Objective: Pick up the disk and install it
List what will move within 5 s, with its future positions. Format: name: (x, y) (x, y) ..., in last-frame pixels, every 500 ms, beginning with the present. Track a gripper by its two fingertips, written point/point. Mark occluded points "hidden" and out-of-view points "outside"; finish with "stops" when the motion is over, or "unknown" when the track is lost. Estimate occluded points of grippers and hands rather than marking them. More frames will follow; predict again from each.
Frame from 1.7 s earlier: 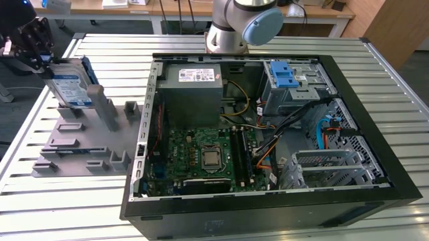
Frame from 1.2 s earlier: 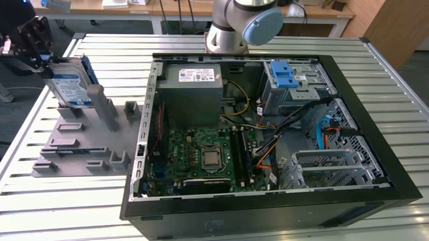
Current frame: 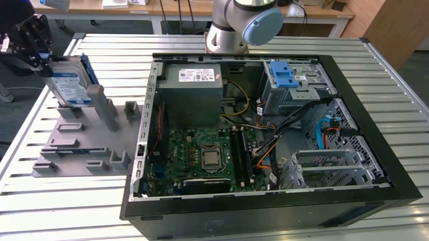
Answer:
hard disk in blue caddy: (70, 82) (70, 81) (69, 81) (69, 80) (69, 79) (68, 78) (68, 77) (68, 76) stops
black robot gripper: (47, 75)/(50, 68) (46, 74)/(50, 67) (46, 74)/(49, 66) (46, 73)/(49, 66) (45, 72)/(48, 65) (44, 71)/(47, 64) (43, 70)/(47, 63) (42, 69)/(46, 62) (42, 68)/(45, 61) stops

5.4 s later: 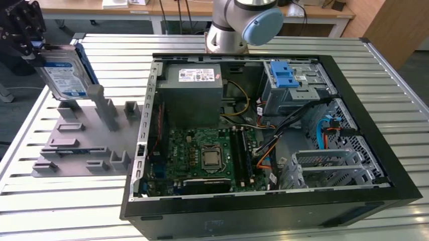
hard disk in blue caddy: (66, 73) (65, 72) (65, 70) (64, 70) (64, 69) (64, 68) (63, 66) (62, 64) (62, 63) stops
black robot gripper: (40, 65)/(43, 58) (39, 63)/(42, 56) (38, 62)/(41, 55) (38, 62)/(41, 54) (37, 61)/(40, 53) (36, 60)/(40, 52) (35, 57)/(38, 50) (34, 56)/(37, 48) (33, 55)/(36, 47) stops

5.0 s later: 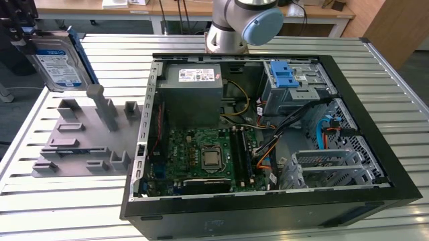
black robot gripper: (31, 52)/(34, 45) (30, 51)/(34, 44) (30, 51)/(33, 43) (29, 50)/(33, 42) (29, 49)/(32, 42) (29, 48)/(32, 41) (28, 48)/(32, 40) (28, 47)/(31, 40) stops

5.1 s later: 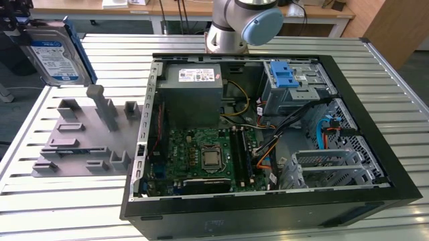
hard disk in blue caddy: (58, 54) (57, 52) (56, 51) (56, 49) (55, 48) (54, 46) (53, 44) (53, 43) (52, 41) stops
black robot gripper: (26, 44)/(30, 37) (25, 42)/(28, 35) (24, 41)/(27, 33) (23, 39)/(26, 32) (22, 38)/(25, 30) (20, 35)/(24, 28) (19, 33)/(22, 26) (18, 31)/(21, 24) (17, 30)/(20, 22) stops

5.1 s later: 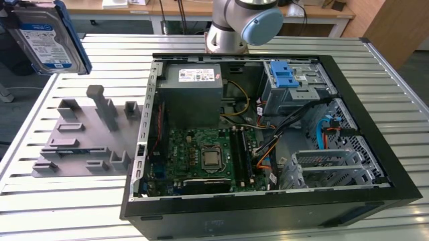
hard disk in blue caddy: (51, 38) (50, 37) (50, 36) (49, 35) (48, 34) (48, 32) (47, 30) (46, 29) (46, 28) stops
black robot gripper: (15, 27)/(18, 19) (14, 26)/(17, 18) (13, 24)/(16, 17) (12, 23)/(16, 16) (11, 21)/(15, 14) (10, 19)/(14, 12) (9, 17)/(12, 10) (8, 15)/(11, 8) (7, 14)/(10, 7) (6, 13)/(9, 5) (5, 11)/(9, 4)

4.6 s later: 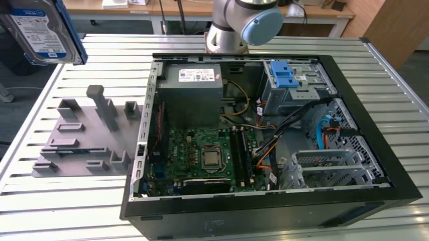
hard disk in blue caddy: (45, 26) (44, 25) (43, 23) (42, 21) (41, 19) (40, 16) (39, 14) (37, 11) stops

